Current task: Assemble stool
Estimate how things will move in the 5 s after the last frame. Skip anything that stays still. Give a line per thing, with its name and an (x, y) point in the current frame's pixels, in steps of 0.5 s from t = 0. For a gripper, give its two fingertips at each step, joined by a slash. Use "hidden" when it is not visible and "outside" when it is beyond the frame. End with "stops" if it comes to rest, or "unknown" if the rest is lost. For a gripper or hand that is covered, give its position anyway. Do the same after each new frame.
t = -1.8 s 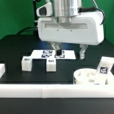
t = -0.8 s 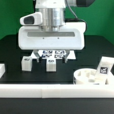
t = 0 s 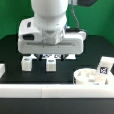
white stool leg: (51, 64) (51, 64) hidden hidden hidden (52, 60) (55, 56) (57, 53) (63, 54) (73, 55) (77, 56)
gripper: (42, 60)/(60, 60) (41, 62)/(59, 62) (40, 66)/(58, 66) (41, 67)/(58, 67) (45, 67)/(54, 67) (48, 59)/(57, 60) (49, 51)/(59, 52) (53, 52)/(64, 53) (58, 50)/(69, 51) (68, 49)/(79, 50) (75, 49)/(86, 50)

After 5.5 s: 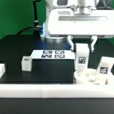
white stool leg: (82, 58) (85, 61) (86, 63) (86, 63) (87, 65) (86, 65) (85, 66) (84, 66) stops
gripper: (77, 51)/(89, 51) (80, 54)/(92, 54) (81, 56)/(93, 57) (81, 56)/(93, 56) (82, 58)/(94, 59) (79, 59)/(95, 60) (74, 56)/(96, 56) (72, 54)/(95, 54) (73, 55)/(96, 54) (70, 55)/(92, 55) (70, 54)/(92, 56)

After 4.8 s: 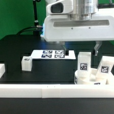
white stool leg: (84, 66) (84, 66) (84, 66) (82, 66) (86, 67) (89, 68) (92, 69) (95, 70) stops
white stool leg: (105, 68) (105, 68) (105, 68) (103, 68) (105, 68) (105, 67) (104, 66) (104, 65) stops
gripper: (69, 55)/(92, 55) (71, 55)/(93, 57) (71, 59)/(93, 61) (76, 59)/(88, 61) (80, 59)/(88, 62) (86, 59)/(89, 62) (90, 61)/(86, 63) (97, 61)/(89, 64) (101, 50)/(95, 54) (95, 51)/(102, 53) (89, 53)/(110, 53)

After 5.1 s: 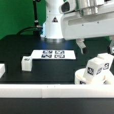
white stool leg: (94, 70) (94, 70) (94, 70) (94, 70) (93, 71) (92, 71) (94, 71) (95, 71) (96, 71) stops
white stool leg: (104, 65) (104, 65) (104, 65) (104, 65) (105, 66) (105, 66) (101, 64) (98, 64) (96, 63) (93, 63) (93, 64)
gripper: (87, 54)/(109, 53) (83, 56)/(107, 54) (84, 61)/(101, 57) (86, 62)/(97, 60) (88, 63)/(97, 61) (86, 62)/(98, 61) (90, 61)/(102, 61) (103, 60)/(109, 61) (103, 61)/(105, 63) (101, 59)/(106, 62) (97, 60)/(101, 63)

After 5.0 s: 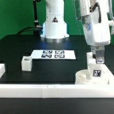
white stool leg: (96, 71) (97, 72) (99, 72) (105, 69) (106, 68) stops
white stool leg: (93, 64) (94, 63) (94, 63) (88, 63) (86, 63) stops
gripper: (97, 60)/(101, 63) (93, 61)/(95, 64) (94, 64)/(94, 65) (97, 64)/(97, 64) (99, 61)/(101, 61) (97, 61)/outside (98, 60)/outside (104, 61)/outside (104, 61)/outside (106, 57)/outside (105, 60)/outside

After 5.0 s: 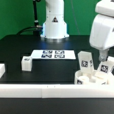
white stool leg: (106, 68) (106, 68) (106, 68) (105, 69) (105, 69) (104, 69) (103, 69) (101, 70) (101, 69) stops
white stool leg: (86, 63) (86, 63) (86, 63) (87, 63) (88, 63) (89, 63) (88, 63) (88, 64) stops
gripper: (105, 60)/outside (104, 65)/(109, 58) (103, 65)/(107, 61) (102, 64)/(107, 62) (101, 63)/(112, 63) (102, 62)/(113, 65) (102, 63)/(109, 66) (104, 63)/(106, 67) (108, 63)/(105, 66) (109, 54)/(107, 58) (105, 50)/outside

